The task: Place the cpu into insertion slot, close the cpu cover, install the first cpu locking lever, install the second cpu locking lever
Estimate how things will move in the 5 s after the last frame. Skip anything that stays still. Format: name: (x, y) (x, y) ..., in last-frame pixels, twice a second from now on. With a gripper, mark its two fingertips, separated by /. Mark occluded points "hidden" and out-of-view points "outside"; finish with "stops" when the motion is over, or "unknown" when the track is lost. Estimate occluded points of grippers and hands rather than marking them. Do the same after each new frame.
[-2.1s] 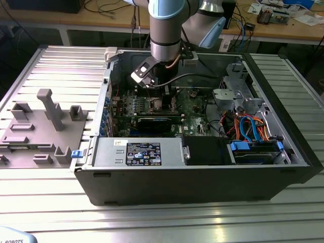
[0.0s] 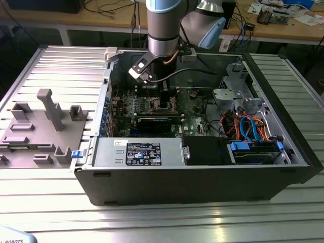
gripper: (164, 107)/(162, 96) (163, 106)/(162, 101) (164, 105)/(164, 103) (165, 99)/(165, 99) (165, 95)/(165, 95) (165, 95)/(165, 95) (165, 95)/(165, 95) (167, 95)/(167, 95) (170, 94)/(170, 94) (173, 93)/(173, 93) (177, 92)/(177, 92)

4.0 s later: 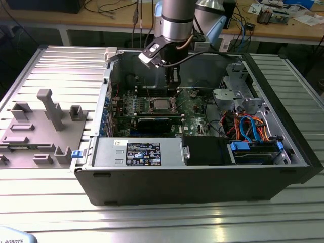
metal CPU socket cover: (177, 99) (177, 99) (177, 99) (177, 99) (177, 99) (177, 99) (176, 99) (175, 98) (174, 98) (172, 98) (170, 98)
gripper: (170, 94)/(170, 94) (173, 93)/(173, 93) (177, 92)/(177, 92) (181, 91)/(181, 91) (187, 90)/(187, 90) (192, 90)/(192, 90) (193, 92)/(193, 92) (192, 94)/(191, 94) (184, 94)/(184, 94) (179, 94)/(179, 93) (176, 94)/(176, 93)

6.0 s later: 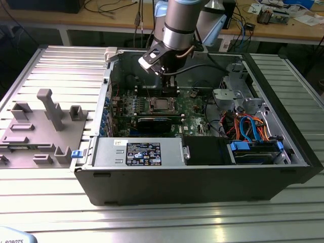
gripper: (164, 96)/(164, 96) (160, 98)/(160, 98) (158, 100)/(158, 100) (157, 101)/(157, 101) (157, 102)/(157, 101) (157, 103)/(157, 103) (157, 104)/(157, 104) (158, 105)/(158, 105) (161, 103)/(161, 103) (161, 99)/(161, 99) (162, 97)/(162, 97)

